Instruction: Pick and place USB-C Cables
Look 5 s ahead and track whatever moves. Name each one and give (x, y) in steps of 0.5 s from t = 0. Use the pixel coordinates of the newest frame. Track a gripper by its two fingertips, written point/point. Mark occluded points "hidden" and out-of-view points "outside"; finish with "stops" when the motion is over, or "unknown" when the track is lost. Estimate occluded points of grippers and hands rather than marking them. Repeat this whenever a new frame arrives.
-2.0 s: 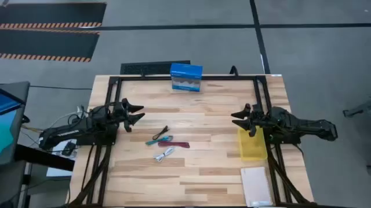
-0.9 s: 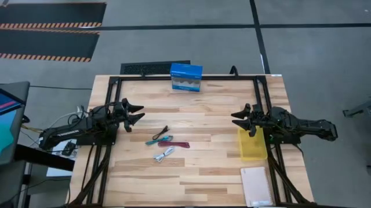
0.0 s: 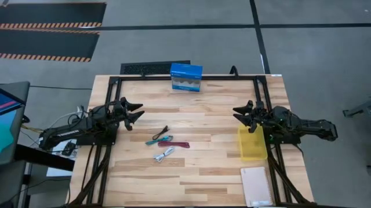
robot's left gripper: (143, 106)/(145, 112) (142, 104)/(144, 110) (137, 99)/(137, 105) (137, 98)/(139, 103) (148, 113)/(151, 118) (149, 126)/(151, 132) (152, 122)/(154, 128) (151, 125)/(154, 131) (151, 122)/(154, 128) stops
robot's right gripper: (233, 115)/(233, 109) (235, 110)/(235, 104) (247, 97)/(248, 91) (235, 92)/(239, 86) (216, 107)/(220, 100) (214, 109)/(218, 102) (212, 109)/(216, 102) (210, 109)/(213, 102) stops

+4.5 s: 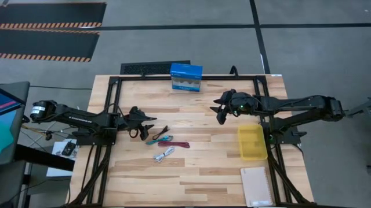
black coiled cable: (161, 133) (161, 133) (161, 133) (161, 133) (161, 133) (162, 133) (161, 133) (161, 133) (160, 131) (161, 125) (171, 116)
robot's left gripper: (152, 119)/(154, 125) (153, 120)/(156, 126) (153, 119)/(156, 125) (155, 121)/(158, 127) (160, 125)/(163, 131) (161, 126)/(165, 132) (161, 128)/(164, 134) (160, 129)/(163, 134) (162, 130)/(162, 131) (161, 123)/(161, 124) (165, 111)/(165, 112)
robot's right gripper: (209, 108)/(213, 102) (209, 110)/(213, 104) (205, 110)/(209, 105) (200, 115)/(204, 109) (200, 115)/(203, 109) (199, 115)/(203, 109) (199, 115)/(203, 109) (199, 115)/(203, 109) (199, 115)/(203, 109) (199, 118)/(202, 112) (218, 107)/(219, 99)

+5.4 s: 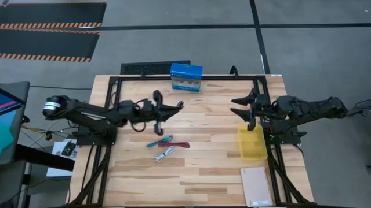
black coiled cable: (178, 109) (205, 110) (221, 109) (222, 108) (222, 107) (223, 107) (223, 107) (223, 106) (225, 102) (237, 112) (248, 124)
robot's left gripper: (179, 108)/(179, 108) (209, 113)/(209, 114) (219, 110)/(219, 111) (219, 110)/(219, 110) (220, 108)/(220, 109) (220, 109)/(220, 109) (220, 108)/(220, 108) (220, 107)/(220, 108) (219, 106)/(219, 114) (207, 113)/(207, 122) (195, 120)/(195, 129)
robot's right gripper: (230, 109)/(231, 101) (232, 116)/(232, 107) (225, 120)/(226, 110) (223, 115)/(225, 103) (222, 114)/(224, 102) (218, 112)/(220, 100) (219, 107)/(220, 101) (219, 105)/(220, 103) (227, 101)/(228, 99) (239, 99)/(240, 97) (246, 126)/(248, 125)

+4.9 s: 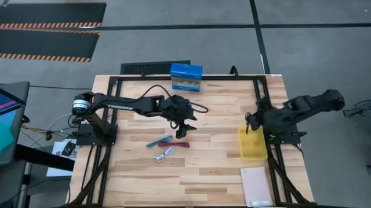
black coiled cable: (248, 124) hidden hidden hidden hidden hidden hidden hidden (245, 146) stops
robot's left gripper: (196, 120)/(196, 128) (194, 121)/(194, 130) (194, 121)/(194, 130) (194, 121)/(194, 129) (194, 121)/(194, 129) (194, 121)/(194, 130) (194, 121)/(193, 130) (178, 114)/(178, 123) (152, 119)/(152, 128) (160, 129)/(160, 136) (160, 149)/(160, 157)
robot's right gripper: (245, 120)/(246, 119) (249, 137)/(250, 137) (249, 140)/(251, 139) (247, 140)/(250, 139) (246, 141)/(248, 140) (245, 141)/(249, 140) (243, 142)/(249, 140) (245, 129)/(251, 127) (231, 118)/(236, 115) (229, 118)/(233, 114) (228, 118)/(233, 115)

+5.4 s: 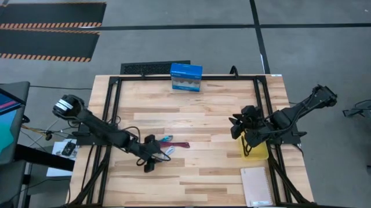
white coiled cable: (165, 154) (164, 157) (163, 158) (165, 146) (170, 134) (178, 124) (185, 114) (194, 112) (196, 113) (196, 111) (201, 105)
robot's left gripper: (162, 154)/(162, 161) (161, 159)/(161, 162) (160, 160)/(160, 160) (160, 147)/(160, 147) (168, 133)/(168, 133) (176, 128)/(176, 128) (183, 116)/(183, 116) (192, 117)/(192, 117) (193, 118)/(193, 118) (193, 117)/(193, 118) (194, 115)/(193, 119)
robot's right gripper: (228, 118)/(232, 115) (228, 118)/(232, 115) (228, 118)/(232, 115) (228, 118)/(232, 115) (224, 122)/(227, 118) (207, 122)/(208, 117) (204, 117)/(206, 109) (196, 119)/(198, 109) (190, 117)/(192, 108) (191, 113)/(192, 112) (194, 108)/(194, 107)

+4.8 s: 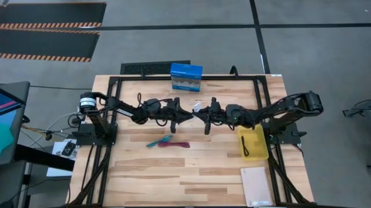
white coiled cable: (197, 110) (208, 99) hidden hidden hidden hidden hidden hidden hidden hidden hidden
robot's left gripper: (193, 116)/(193, 117) (193, 116)/(193, 122) (193, 117)/(193, 122) (193, 117)/(193, 122) (192, 117)/(193, 122) (192, 116)/(193, 122) (192, 116)/(193, 122) (192, 120)/(191, 126) (176, 121)/(176, 128) (162, 132)/(162, 139) (154, 135)/(156, 142)
robot's right gripper: (192, 111)/(193, 110) (206, 100)/(206, 99) (239, 113)/(240, 113) (251, 132)/(252, 132) (251, 140)/(252, 140) (251, 143)/(252, 143) (249, 143)/(253, 142) (248, 144)/(254, 142) (240, 130)/(246, 127) (219, 129)/(223, 124) (215, 126)/(220, 122)

